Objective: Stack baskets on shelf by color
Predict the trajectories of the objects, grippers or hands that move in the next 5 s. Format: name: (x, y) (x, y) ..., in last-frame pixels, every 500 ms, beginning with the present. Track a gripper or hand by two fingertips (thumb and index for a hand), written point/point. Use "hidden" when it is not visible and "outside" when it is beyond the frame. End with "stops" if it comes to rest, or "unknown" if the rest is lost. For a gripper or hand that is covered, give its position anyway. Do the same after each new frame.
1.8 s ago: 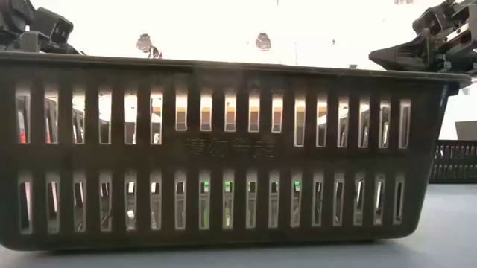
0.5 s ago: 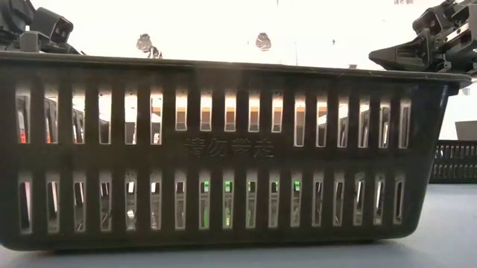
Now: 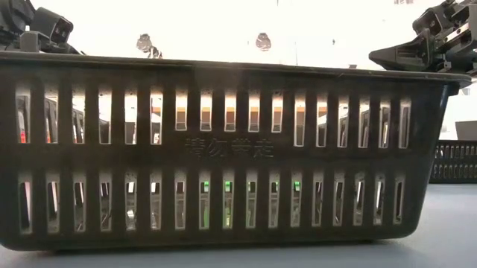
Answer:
robot's left gripper: (121, 71)/(120, 70) (121, 71)/(120, 70) (123, 64)/(122, 64) (120, 36)/(120, 35) (121, 39)/(120, 37) (127, 63)/(126, 61) (130, 77)/(129, 75) (129, 73)/(128, 71) (129, 72)/(128, 70) (132, 71)/(132, 69) (135, 45)/(135, 43)
robot's right gripper: (368, 73)/(368, 73) (368, 54)/(368, 54) (359, 74)/(359, 74) (354, 78)/(359, 80) (360, 79)/(367, 79) (388, 118)/(385, 115) (389, 145)/(384, 141) (396, 156)/(391, 152) (399, 163)/(397, 161) (384, 120)/(384, 120) (321, 67)/(321, 67)

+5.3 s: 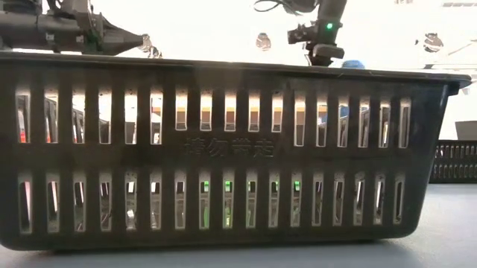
small green plastic basket: (250, 203) (250, 203) (250, 203) (250, 203) (250, 203) (250, 203) (250, 203) (250, 203) (250, 203) (250, 203) (248, 183)
robot's left gripper: (144, 43)/(144, 41) (149, 52)/(148, 50) (148, 54)/(148, 53) (148, 62)/(148, 61) (145, 70)/(145, 68) (149, 76)/(149, 74) (151, 76)/(150, 75) (151, 79)/(150, 78) (150, 82)/(149, 81) (158, 90)/(157, 88) (161, 87)/(160, 85)
robot's right gripper: (309, 87)/(309, 87) (294, 88)/(294, 88) (298, 100)/(297, 99) (292, 72)/(292, 71) (317, 54)/(313, 53) (334, 72)/(325, 69) (341, 89)/(329, 81) (341, 89)/(329, 81) (341, 91)/(328, 83) (322, 105)/(311, 93) (306, 135)/(292, 120)

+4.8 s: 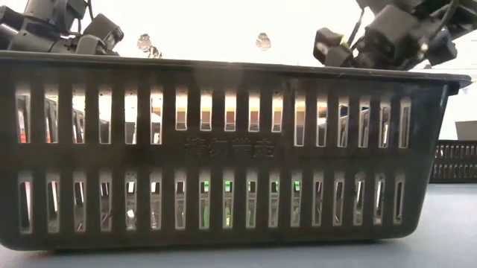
small green plastic basket: (250, 203) (244, 153) (243, 149) (247, 186) (242, 193) (237, 199) stops
robot's right gripper: (314, 123)/(301, 108) (303, 152)/(287, 136) (301, 157)/(287, 144) (313, 125)/(303, 118) (302, 107)/(287, 99) (304, 109)/(283, 102) (297, 141)/(274, 132) (292, 163)/(282, 159) (293, 126)/(293, 126) (287, 120)/(281, 117) (281, 106)/(260, 100)

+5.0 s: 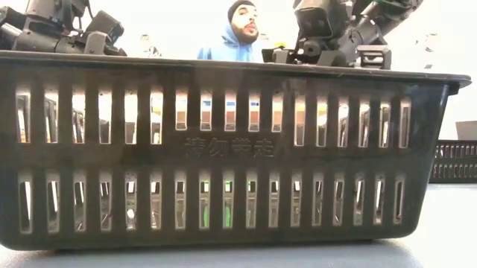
small green plastic basket: (237, 199) (237, 199) (237, 199) (237, 199) (237, 199) (237, 199) (237, 199) (237, 199) (255, 128) (277, 39) (278, 27)
hand on the left: outside outside outside (210, 25)/(204, 15) (226, 23)/(215, 7) outside outside outside outside outside outside
hand on the right: outside (224, 48)/(210, 54) (215, 47)/(198, 57) (227, 42)/(199, 49) (242, 38)/(213, 48) outside outside outside outside outside outside
robot's left gripper: (164, 82)/(163, 80) (164, 82)/(164, 81) (164, 82)/(164, 81) (164, 84)/(163, 82) (164, 84)/(164, 83) (164, 83)/(164, 82) (165, 85)/(165, 84) (165, 86)/(165, 84) (164, 88)/(164, 87) (175, 45)/(176, 43) (176, 45)/(178, 44)
robot's right gripper: (281, 106)/(260, 100) (269, 128)/(251, 120) (264, 138)/(257, 135) (266, 126)/(266, 126) (279, 107)/(278, 107) (259, 100)/(256, 99) (263, 120)/(244, 116) (267, 137)/(249, 133) (268, 163)/(266, 163) (272, 51)/(272, 51) (275, 27)/(275, 27)

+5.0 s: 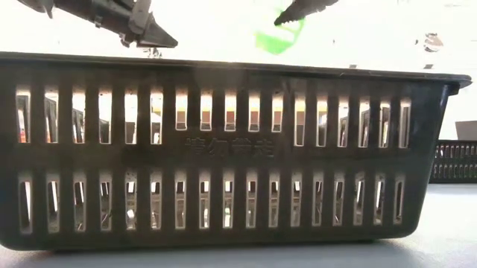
small green plastic basket: (278, 27) (295, 63) hidden hidden hidden hidden hidden hidden hidden hidden hidden
robot's left gripper: (176, 45)/(178, 44) (174, 51)/(176, 50) (174, 51)/(176, 50) (162, 64)/(166, 64) (157, 61)/(160, 60) (142, 96)/(145, 95) (136, 84)/(140, 83) (132, 96)/(135, 95) (151, 76)/(153, 75) (160, 84)/(162, 84) (149, 101)/(152, 101)
robot's right gripper: (275, 27)/(275, 27) (295, 66)/(295, 66) (297, 75)/(296, 76) (292, 33)/(290, 38) (285, 19)/(282, 25) (263, 34)/(265, 38) (213, 51)/(216, 54) (256, 64)/(254, 66) (272, 51)/(271, 55) (293, 58)/(294, 64) (261, 81)/(260, 84)

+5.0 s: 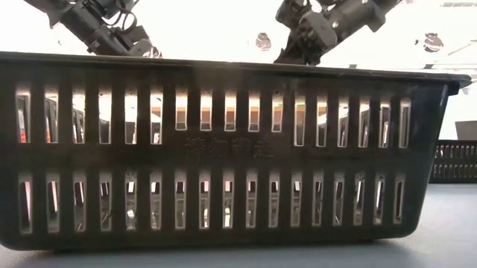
small green plastic basket: hidden hidden hidden hidden hidden hidden (126, 86) (166, 45) (222, 43) (237, 52) (240, 51)
robot's left gripper: (149, 101)/(152, 101) (152, 71)/(153, 69) (144, 71)/(145, 69) (113, 110)/(119, 111) (108, 151)/(113, 156) (109, 146)/(109, 146) (123, 85)/(123, 85) (168, 30)/(168, 30) (228, 52)/(228, 53) (238, 49)/(238, 49) (241, 46)/(241, 46)
robot's right gripper: (261, 81)/(260, 84) (267, 94)/(265, 96) (271, 89)/(268, 90) (278, 108)/(276, 108) (283, 103)/(280, 104) (287, 94)/(284, 95) (289, 54)/(284, 56) (276, 0)/(274, 6) (255, 2)/(253, 3) (252, 53)/(250, 46) (254, 57)/(254, 57)

